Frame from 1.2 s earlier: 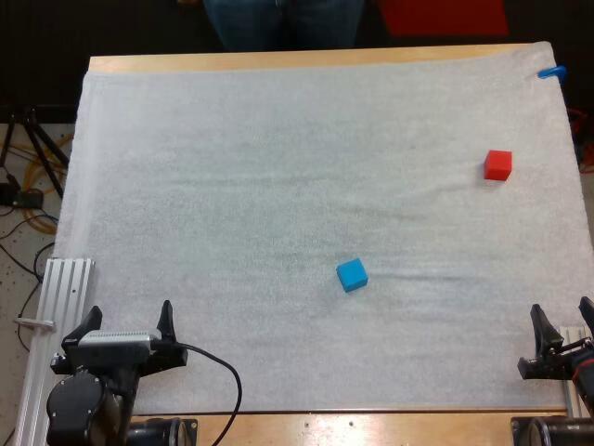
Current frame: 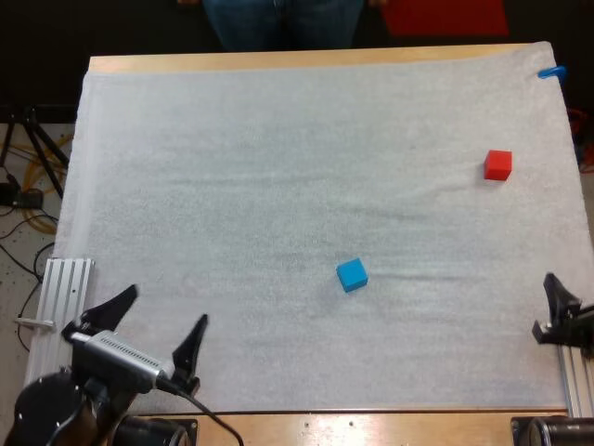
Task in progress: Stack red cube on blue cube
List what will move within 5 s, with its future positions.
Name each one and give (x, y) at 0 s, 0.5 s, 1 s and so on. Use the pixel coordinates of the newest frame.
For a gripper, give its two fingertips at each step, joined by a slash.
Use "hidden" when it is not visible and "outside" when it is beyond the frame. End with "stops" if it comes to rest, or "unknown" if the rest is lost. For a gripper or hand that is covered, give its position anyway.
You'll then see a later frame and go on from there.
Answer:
red cube: (497, 165) (497, 165) (497, 165) (497, 165) (497, 165) (497, 165) (499, 152) hidden hidden hidden hidden
robot's left gripper: (177, 328)/(157, 285) (219, 349)/(219, 300) (225, 344)/(228, 292) stops
robot's right gripper: (580, 293)/(579, 259) (567, 248)/(568, 207) (554, 170)/(553, 126) (525, 151)/(516, 105) (516, 167)/(507, 125) (505, 173)/(498, 135) (506, 165)/(500, 144) (490, 128)/(480, 103) (429, 178)/(414, 155) (386, 238)/(370, 218) (364, 266)/(346, 248)

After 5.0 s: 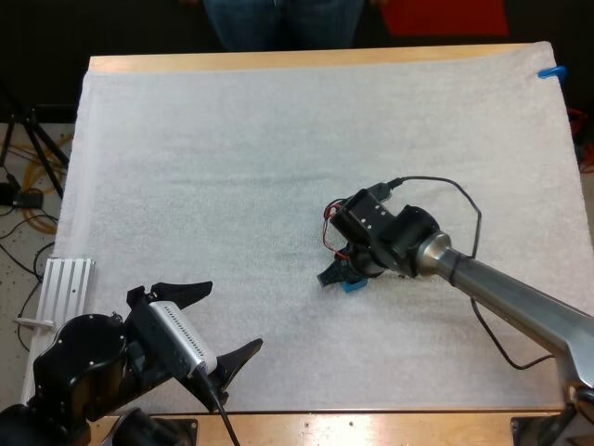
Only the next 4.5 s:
robot's left gripper: (227, 341)/(232, 289) (227, 341)/(232, 289) (227, 341)/(232, 289) (206, 280)/(200, 228) (152, 236)/(126, 183) (141, 276)/(113, 233) (159, 349)/(136, 316) (168, 342)/(148, 306) (177, 335)/(158, 295) (166, 332)/(140, 293)
robot's right gripper: (364, 266)/(346, 248) (363, 271)/(346, 253) (365, 261)/(340, 233) (433, 199)/(412, 167) (577, 187)/(573, 145) outside outside (590, 317)/outside (569, 319)/(570, 292) (569, 319)/(570, 292)

